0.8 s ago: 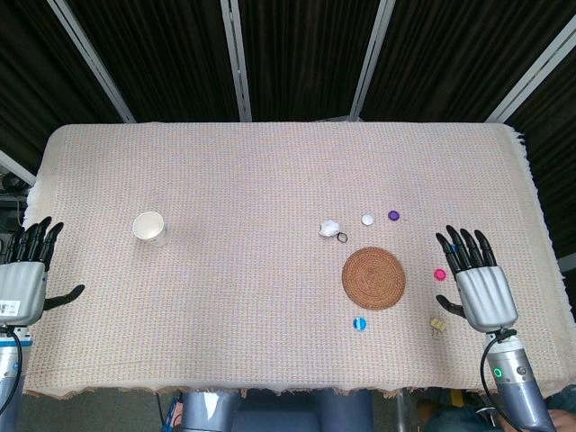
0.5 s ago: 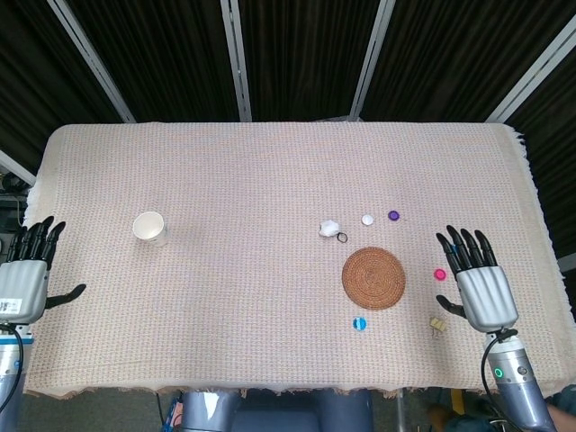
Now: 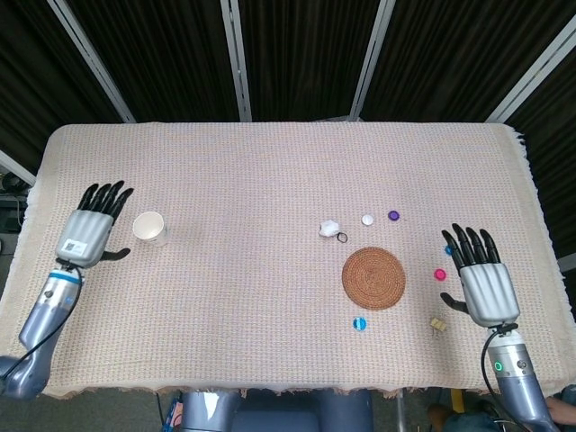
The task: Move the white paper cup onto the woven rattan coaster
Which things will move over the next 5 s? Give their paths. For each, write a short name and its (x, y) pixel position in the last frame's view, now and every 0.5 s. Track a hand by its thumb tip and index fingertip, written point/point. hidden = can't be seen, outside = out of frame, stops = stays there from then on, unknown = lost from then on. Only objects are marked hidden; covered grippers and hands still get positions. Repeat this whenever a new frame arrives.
white paper cup: (150, 229) (150, 229) (156, 228) (190, 234) (247, 255) (266, 271) stops
left robot hand: (130, 249)/(133, 189) (149, 244)/(160, 190) (156, 242)/(163, 202) (189, 247)/(197, 218) (243, 269)/(260, 239) (248, 278)/(274, 234) (168, 249)/(170, 188) (89, 255)/(65, 190) (66, 268)/(37, 203) stops
right robot hand: (441, 294)/(443, 231) (448, 290)/(452, 228) (449, 289)/(453, 227) (450, 289)/(455, 226) (453, 287)/(459, 224) (453, 287)/(459, 224) (439, 295)/(439, 232) (382, 302)/(362, 244) (309, 299)/(273, 248) (284, 290)/(253, 250) (272, 281)/(255, 253)

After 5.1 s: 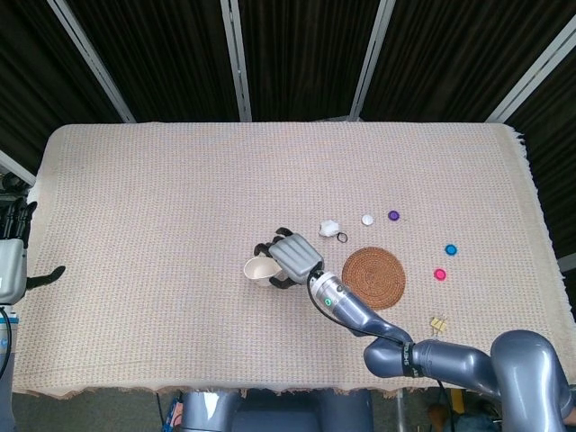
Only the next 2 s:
white paper cup: (264, 271) (328, 256) (377, 274) stops
left robot hand: (65, 267)/(37, 203) (73, 272)/(49, 207) (78, 274)/(57, 210) stops
right robot hand: (270, 279)/(256, 254) (333, 265)/(322, 236) (381, 283)/(372, 256) (388, 287)/(378, 250) (392, 293)/(383, 231)

